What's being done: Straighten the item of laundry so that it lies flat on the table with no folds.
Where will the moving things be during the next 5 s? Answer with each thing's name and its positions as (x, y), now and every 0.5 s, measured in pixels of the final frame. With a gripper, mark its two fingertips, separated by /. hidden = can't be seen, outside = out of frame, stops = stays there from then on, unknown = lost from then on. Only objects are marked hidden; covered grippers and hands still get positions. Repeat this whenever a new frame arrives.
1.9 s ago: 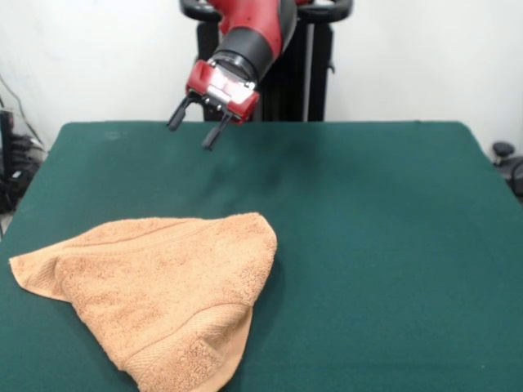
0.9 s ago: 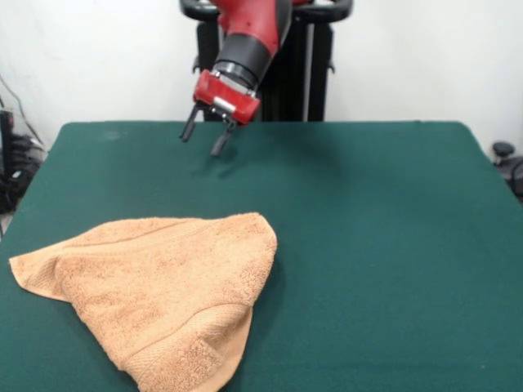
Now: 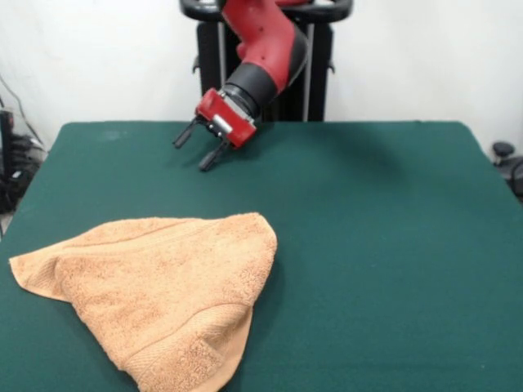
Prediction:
gripper: (201, 164)/(182, 147) (197, 169)/(180, 151) (194, 168)/(179, 149) (195, 167)/(180, 147) (195, 164)/(181, 143) (195, 162)/(182, 141) (199, 167)/(185, 147) (221, 179)/(206, 160) (235, 181)/(219, 163) (237, 181)/(221, 163) (238, 182)/(223, 164)

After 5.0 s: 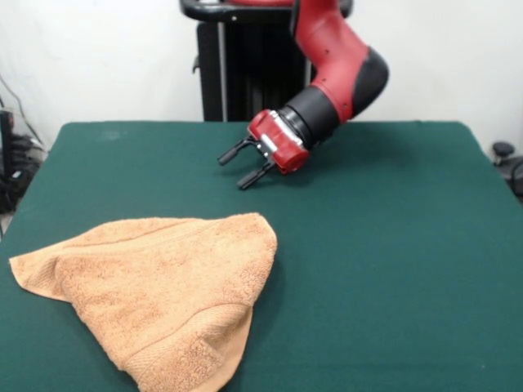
gripper: (238, 182)/(223, 164) (239, 183)/(225, 165) (244, 186)/(232, 168) (276, 187)/(260, 171) (271, 185)/(253, 168) (249, 192)/(231, 173) (246, 188)/(230, 168) (247, 183)/(231, 163) (254, 178)/(236, 158) (242, 199)/(223, 177) (229, 228)/(212, 204)

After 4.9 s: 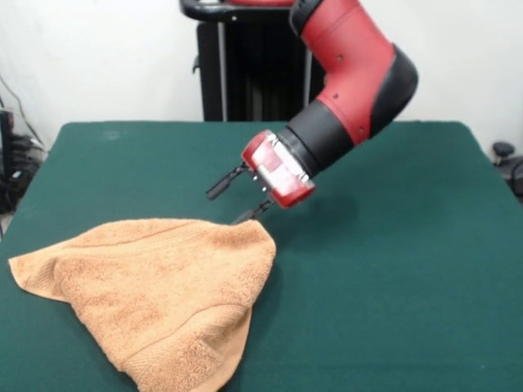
gripper: (233, 222)/(214, 199) (224, 239)/(207, 215) (221, 243)/(205, 219) (223, 243)/(205, 219) (233, 241)/(212, 219) (243, 241)/(222, 219) (246, 241)/(224, 220) (255, 241)/(234, 220) (262, 243)/(241, 222) (265, 243)/(244, 222) (273, 246)/(251, 224)

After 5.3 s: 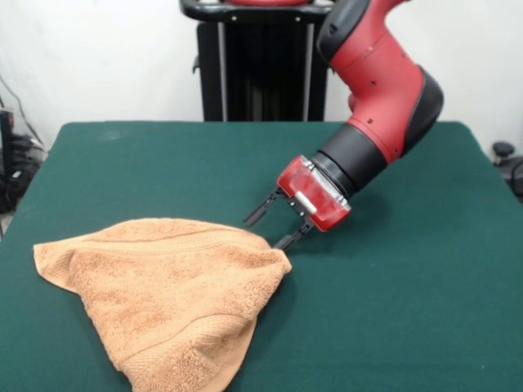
gripper: (272, 250)/(251, 228) (270, 251)/(250, 229) (271, 250)/(252, 227) (273, 244)/(256, 220) (265, 226)/(257, 199) (262, 219)/(258, 191) (261, 215)/(257, 187) (262, 216)/(258, 188) (254, 225)/(250, 196) (227, 246)/(223, 215) (231, 250)/(228, 219)

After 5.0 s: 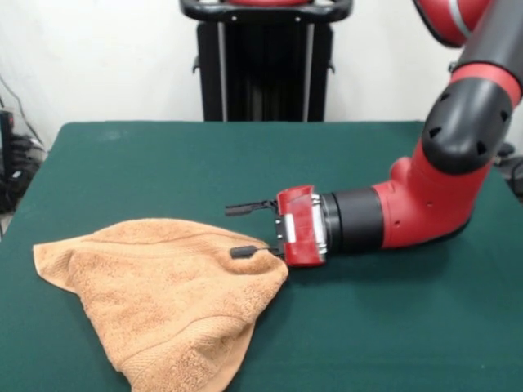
gripper: (231, 250)/(228, 219) (316, 269)/(304, 239) (388, 281)/(370, 254) (383, 280)/(365, 254) (382, 280)/(363, 254) (381, 283)/(363, 256) (375, 289)/(356, 263) (370, 297)/(350, 272) (357, 304)/(335, 281) (345, 304)/(323, 281) (305, 278)/(289, 251)

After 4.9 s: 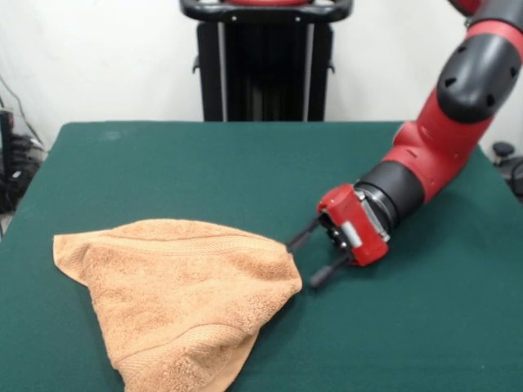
orange towel: (179, 297) (179, 297) (178, 296) (179, 294) (179, 293) (180, 293) (182, 290) (185, 288) (192, 283) (207, 275) (229, 267)
gripper: (315, 285)/(297, 259) (284, 257)/(274, 229) (283, 253)/(276, 224) (282, 245)/(278, 231) (280, 234)/(280, 234) (280, 232)/(280, 232) (286, 229)/(286, 229) (287, 230)/(287, 230) (294, 228)/(294, 228) (308, 218)/(308, 218) (336, 229)/(336, 229)

